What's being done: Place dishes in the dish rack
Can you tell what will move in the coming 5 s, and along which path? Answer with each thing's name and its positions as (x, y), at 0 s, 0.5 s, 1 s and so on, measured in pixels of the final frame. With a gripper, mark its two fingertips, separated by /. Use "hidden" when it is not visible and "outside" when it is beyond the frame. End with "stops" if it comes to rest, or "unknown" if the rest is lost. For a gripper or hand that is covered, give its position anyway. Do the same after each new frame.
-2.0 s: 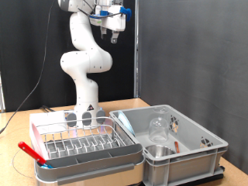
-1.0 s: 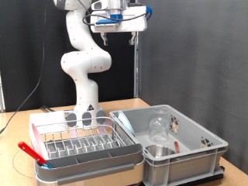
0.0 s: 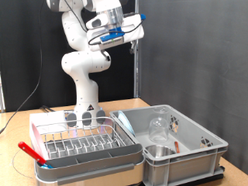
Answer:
robot gripper: (108, 60)/(131, 53) (110, 61)/(133, 52) (110, 77)/(134, 69) (110, 89)/(134, 81) (110, 97)/(134, 90) (109, 107)/(132, 101) (109, 115)/(131, 109) (111, 119)/(132, 113) (118, 118)/(128, 115) (122, 117)/(125, 116) (126, 111)/(128, 110)

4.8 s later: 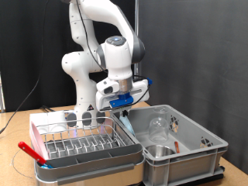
light blue plate: (128, 129) (134, 121) (132, 113) (126, 104) (109, 94) (90, 93) (74, 99) (59, 106) (55, 114) (52, 124) (51, 133)
robot gripper: (124, 116)/(126, 115) (129, 104)/(131, 103) (127, 95)/(130, 94) (121, 85)/(124, 84) (102, 74)/(106, 73) (85, 72)/(88, 71) (70, 78)/(74, 78) (56, 85)/(61, 84) (52, 92)/(58, 91) (48, 103)/(54, 102) (48, 112)/(52, 111)

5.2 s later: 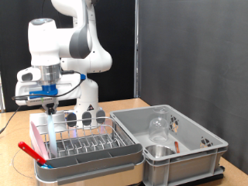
light blue plate: (52, 135) (53, 137) (50, 140) stops
robot gripper: (49, 114)/(53, 114) (51, 117)/(54, 116) (44, 121)/(59, 119) (36, 116)/(64, 113) (36, 105)/(67, 100) (53, 101)/(81, 94) (74, 100)/(99, 91) (95, 98)/(117, 88) (122, 94)/(139, 83) (142, 93)/(157, 83) (146, 101)/(160, 92)

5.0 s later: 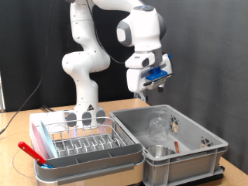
small steel pot: (159, 157) (159, 157) (159, 157) (159, 157) (159, 157) (159, 157) (159, 157) (160, 157) (164, 153) (167, 137) (164, 126)
robot gripper: (146, 101)/(160, 92) (148, 104)/(162, 94) (154, 123)/(163, 112) (156, 139)/(164, 126) (158, 152)/(165, 138) (159, 156)/(166, 145) (161, 156)/(164, 150) (161, 154)/(162, 152) (164, 146)/(165, 145) (166, 129)/(167, 127) (163, 118)/(164, 116)

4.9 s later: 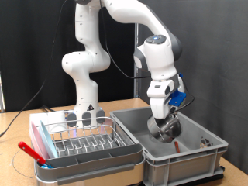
small steel pot: (164, 127) (162, 121) (153, 110) (144, 103) (135, 97) (115, 91) (91, 90) (79, 96) (78, 107) (82, 116) (85, 122)
robot gripper: (164, 119)/(165, 117) (162, 113)/(163, 111) (152, 103)/(153, 101) (143, 97)/(145, 95) (134, 92)/(135, 90) (114, 86)/(115, 84) (90, 83)/(91, 81) (78, 90)/(79, 88) (78, 101)/(79, 99) (81, 110)/(83, 108) (83, 117)/(86, 113)

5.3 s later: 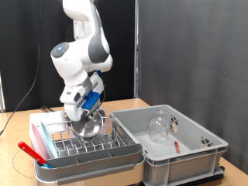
robot gripper: (83, 121)/(87, 114) (94, 122)/(101, 107) (111, 108)/(110, 96) (107, 105)/(105, 95) (97, 105)/(96, 96) (91, 108)/(91, 98) (91, 115)/(90, 103) (90, 121)/(89, 108) (89, 121)/(89, 108) (85, 120)/(86, 107) (82, 120)/(84, 107)

